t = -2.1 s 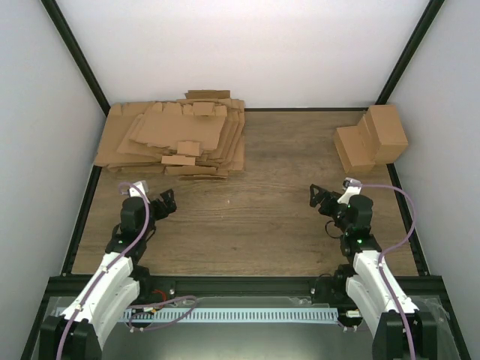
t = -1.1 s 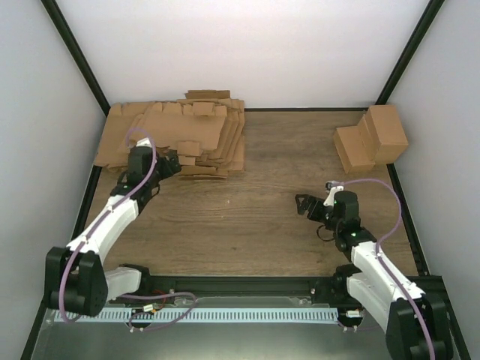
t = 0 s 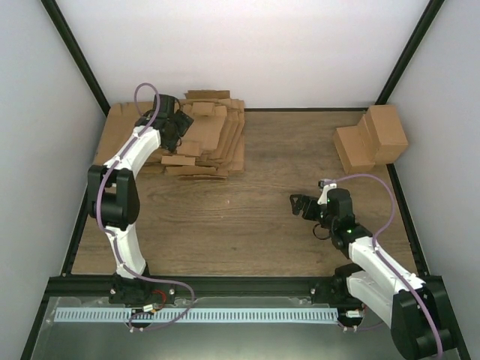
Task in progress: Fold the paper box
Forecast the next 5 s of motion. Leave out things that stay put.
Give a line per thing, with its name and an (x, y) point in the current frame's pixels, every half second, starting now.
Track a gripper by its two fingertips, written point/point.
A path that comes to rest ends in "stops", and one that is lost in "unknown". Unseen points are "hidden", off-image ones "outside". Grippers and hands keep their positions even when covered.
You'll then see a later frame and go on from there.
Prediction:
flat cardboard box blank: (181, 128) (181, 128) (181, 128) (182, 128) (182, 129) (182, 129) (182, 129) (182, 129) (182, 129) (185, 131) (191, 135)
robot's left gripper: (174, 141)/(187, 121) (178, 137)/(188, 115) (166, 143)/(175, 123) (173, 152)/(182, 135) (178, 150)/(184, 138) (183, 150)/(190, 139) (217, 147)/(228, 139) (200, 130)/(220, 129) (176, 133)/(200, 132) (192, 148)/(210, 144) (211, 155)/(227, 153)

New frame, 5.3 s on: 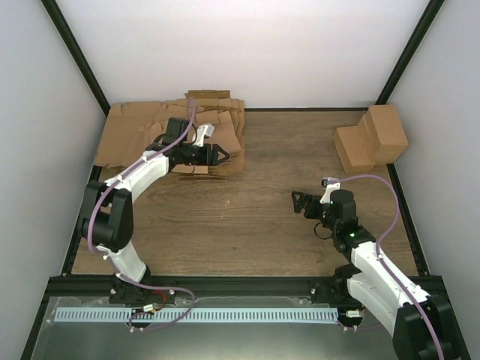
flat cardboard box blank: (196, 138) (195, 137) (195, 137) (195, 137) (194, 137) (198, 151) (211, 189) (223, 226) (229, 243) stops
robot's left gripper: (216, 156)/(228, 156) (211, 154)/(227, 157) (209, 146)/(226, 156) (219, 148)/(229, 155) (218, 150)/(218, 150) (216, 142)/(216, 142) (256, 217)/(270, 236) (187, 197)/(212, 195) (189, 214)/(212, 210) (217, 206)/(239, 212) (225, 203)/(248, 217)
robot's right gripper: (293, 193)/(315, 197) (292, 194)/(314, 198) (292, 194)/(314, 198) (291, 195)/(314, 198) (291, 195)/(313, 198) (291, 195)/(313, 198) (294, 196)/(316, 201) (289, 193)/(311, 199) (281, 208)/(301, 218) (292, 226)/(312, 243) (291, 234)/(311, 251)

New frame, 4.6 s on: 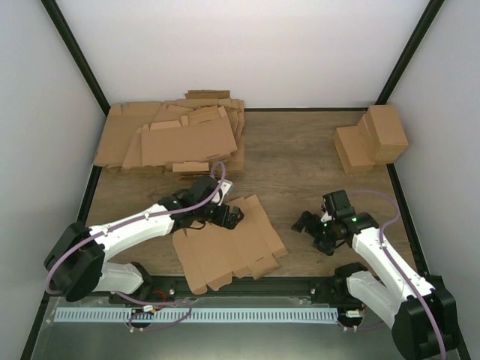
flat cardboard box blank: (229, 243) (229, 243) (229, 243) (228, 242) (225, 239) (225, 239) (225, 239) (225, 240) (224, 240) (229, 226) (244, 198)
robot's left gripper: (221, 207)/(244, 216) (225, 203)/(248, 217) (223, 207)/(244, 222) (215, 193)/(238, 202) (202, 193)/(227, 197) (184, 229)/(210, 224) (185, 235)/(210, 230) (188, 235)/(212, 230) (191, 227)/(215, 222) (191, 213)/(214, 209) (193, 218)/(214, 212)
robot's right gripper: (293, 228)/(313, 245) (289, 235)/(310, 253) (282, 244)/(298, 264) (269, 233)/(283, 253) (262, 216)/(276, 229) (266, 220)/(283, 230) (276, 231)/(292, 241) (274, 229)/(285, 240) (275, 234)/(278, 235) (275, 216)/(275, 216) (288, 195)/(289, 195)

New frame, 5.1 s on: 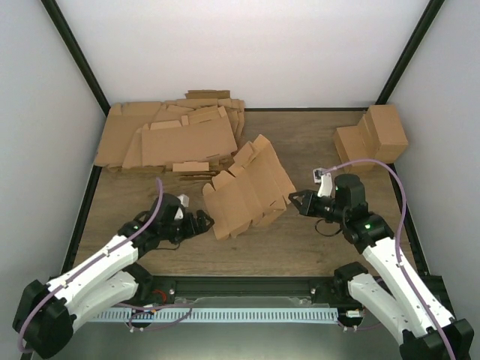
flat cardboard box blank: (248, 190) (248, 205) (248, 211) (248, 210) (248, 206) (252, 204) (254, 203) (252, 207) (245, 208) (235, 205) (230, 205)
robot's left gripper: (193, 230)/(214, 222) (201, 239)/(220, 227) (203, 237)/(221, 225) (206, 234)/(224, 223) (209, 229)/(225, 219) (215, 220)/(225, 212) (214, 216)/(222, 208) (207, 219)/(216, 211) (204, 224)/(215, 217) (204, 203)/(218, 199) (207, 176)/(225, 179)
robot's right gripper: (290, 196)/(290, 196) (290, 217)/(295, 219) (283, 216)/(304, 225) (279, 209)/(302, 217) (275, 209)/(296, 216) (277, 214)/(299, 221) (278, 212)/(300, 220) (287, 208)/(305, 213) (282, 205)/(295, 207) (279, 202)/(279, 202) (259, 193)/(260, 193)

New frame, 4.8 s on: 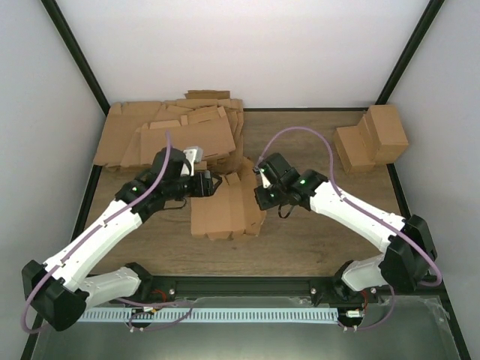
flat cardboard box blank: (229, 203) (234, 209) (231, 214) (231, 214) (231, 215) (230, 214) (232, 208) (234, 205) (238, 207) (240, 205) (243, 197)
robot's left gripper: (206, 180)/(222, 180) (220, 172)/(235, 186) (234, 158)/(240, 180) (235, 160)/(237, 180) (230, 166)/(231, 175) (229, 172)/(229, 173) (227, 168)/(227, 169) (223, 158)/(223, 158) (228, 168)/(229, 168) (203, 181)/(203, 181) (201, 190)/(202, 190)
robot's right gripper: (259, 197)/(260, 197) (264, 194)/(264, 194) (261, 195)/(261, 195) (261, 195)/(261, 195) (260, 196)/(260, 196) (263, 192)/(270, 189) (267, 178)/(286, 174) (267, 170)/(291, 168) (288, 160)/(314, 162) (284, 179)/(308, 181) (270, 189)/(292, 189)

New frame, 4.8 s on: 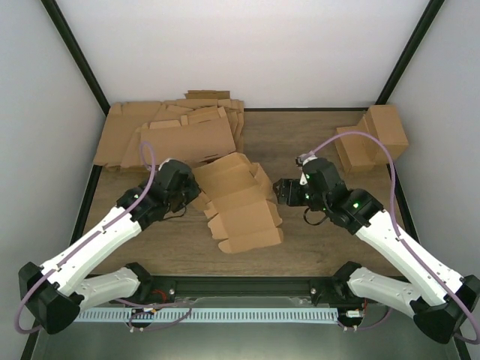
flat cardboard box blank: (238, 202) (250, 191) (263, 185) (277, 195) (287, 208) (288, 206) (282, 207) (277, 209) stops
robot's left gripper: (195, 186)/(195, 186) (208, 194)/(209, 194) (228, 197)/(229, 197) (242, 207)/(243, 207) (249, 210)/(250, 210) (248, 205)/(251, 207) (241, 191)/(267, 209) (236, 190)/(265, 200) (222, 190)/(246, 194) (229, 191)/(247, 194) (236, 190)/(246, 191)
robot's right gripper: (275, 185)/(297, 185) (264, 193)/(283, 194) (258, 182)/(277, 190) (252, 166)/(271, 177) (262, 163)/(273, 170) (271, 177)/(273, 179) (274, 188)/(275, 189) (276, 192)/(278, 194) (291, 209)/(291, 209) (298, 219)/(298, 219) (296, 220)/(296, 220)

